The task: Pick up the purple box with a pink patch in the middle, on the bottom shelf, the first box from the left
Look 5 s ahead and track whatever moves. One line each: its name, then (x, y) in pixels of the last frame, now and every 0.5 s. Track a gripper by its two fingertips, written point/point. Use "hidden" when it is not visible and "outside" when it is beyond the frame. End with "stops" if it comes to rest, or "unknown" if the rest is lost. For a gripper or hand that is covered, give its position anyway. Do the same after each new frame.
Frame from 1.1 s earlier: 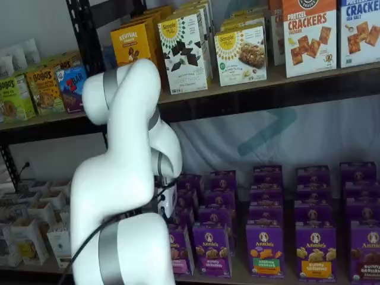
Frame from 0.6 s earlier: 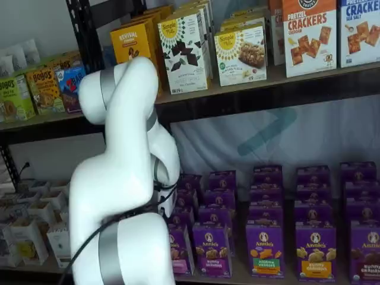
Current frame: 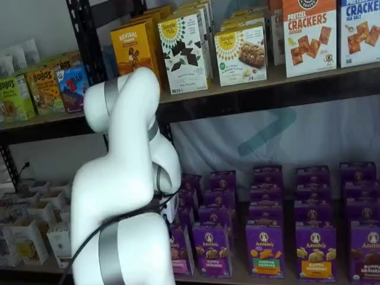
gripper: (169, 235)/(175, 216) (171, 237)/(177, 217) (175, 240)/(180, 220) (176, 243)/(181, 225) (176, 247)/(181, 228) (176, 245)/(181, 231) (176, 245)/(180, 233) (177, 244)/(179, 235) (177, 243)/(179, 236) stops

